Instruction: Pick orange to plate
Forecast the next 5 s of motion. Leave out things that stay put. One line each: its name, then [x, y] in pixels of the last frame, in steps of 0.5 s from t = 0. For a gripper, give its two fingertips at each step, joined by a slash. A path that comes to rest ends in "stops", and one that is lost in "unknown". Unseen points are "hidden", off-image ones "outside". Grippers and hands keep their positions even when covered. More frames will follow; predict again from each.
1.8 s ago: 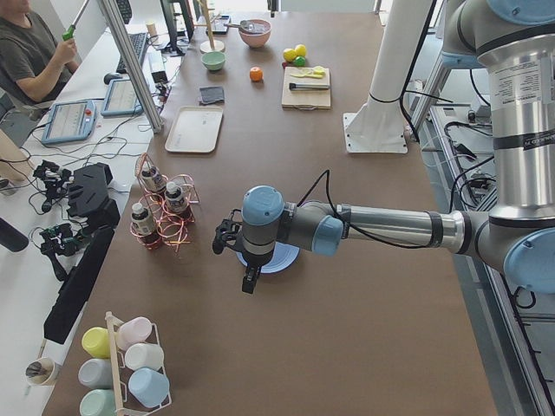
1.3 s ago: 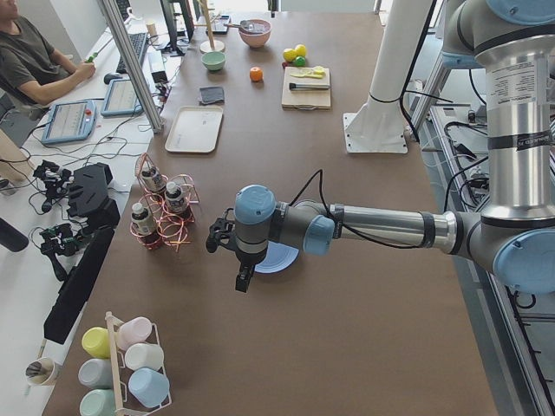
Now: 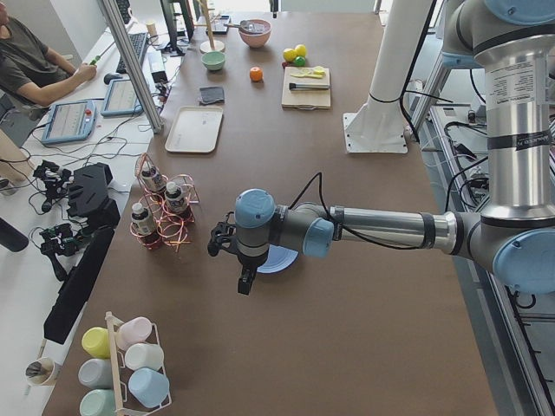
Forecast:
left gripper: [244, 294]/[246, 284] [242, 293]/[244, 283] [241, 292]/[244, 282] [242, 291]/[244, 281] [242, 290]/[245, 281] [243, 290]/[245, 280] [244, 289]/[246, 280] [246, 289]/[248, 279] [248, 288]/[250, 278] [250, 288]/[251, 277] [253, 283]/[255, 274]

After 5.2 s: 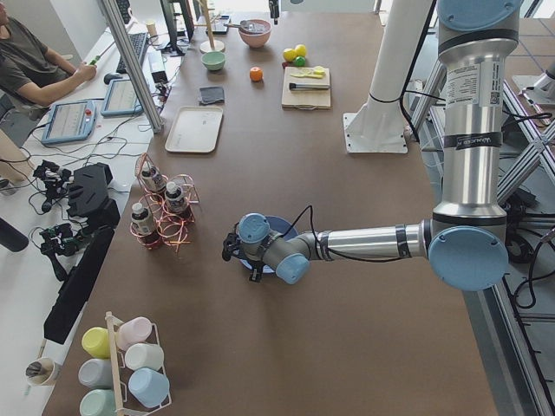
blue plate: [268, 244] [269, 243] [268, 224] [270, 196] [276, 170] [281, 143] [284, 127] stops
orange: [256, 75] [256, 75] [256, 75] [256, 75] [256, 75] [256, 75] [256, 74] [255, 74] [254, 73] [258, 80] [270, 96]
left gripper: [255, 282]/[257, 272] [256, 280]/[257, 272] [257, 260]/[258, 253] [263, 227]/[264, 222] [273, 196]/[273, 192] [283, 165]/[283, 161] [289, 146]/[289, 142] [289, 147]/[289, 143] [290, 148]/[290, 143] [286, 153]/[286, 148] [278, 163]/[279, 158]
right gripper: [276, 24]/[276, 22] [276, 24]/[276, 22] [273, 25]/[273, 22] [268, 32]/[268, 29] [263, 48]/[263, 44] [258, 64]/[258, 59] [255, 74]/[255, 69] [256, 75]/[255, 69] [256, 75]/[255, 70] [260, 82]/[259, 77] [271, 97]/[271, 92]

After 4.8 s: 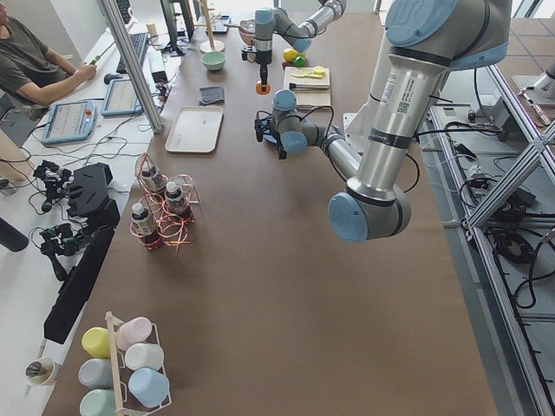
orange: [263, 88] [279, 106] [290, 120] [290, 125] stops
left gripper: [282, 159]/[283, 153] [273, 169]/[274, 164] [267, 176]/[268, 170] [268, 175]/[269, 169] [265, 183]/[266, 176] [260, 194]/[262, 188] [254, 214]/[256, 207] [243, 246]/[246, 238] [234, 276]/[238, 267] [234, 287]/[237, 278] [233, 296]/[237, 286]
right gripper: [264, 89]/[264, 84] [280, 108]/[280, 103] [291, 122]/[291, 117] [291, 127]/[291, 121] [286, 113]/[286, 108] [278, 88]/[278, 83] [273, 62]/[273, 58] [274, 37]/[274, 34] [274, 15]/[274, 12] [277, 13]/[277, 10] [279, 11]/[279, 9]

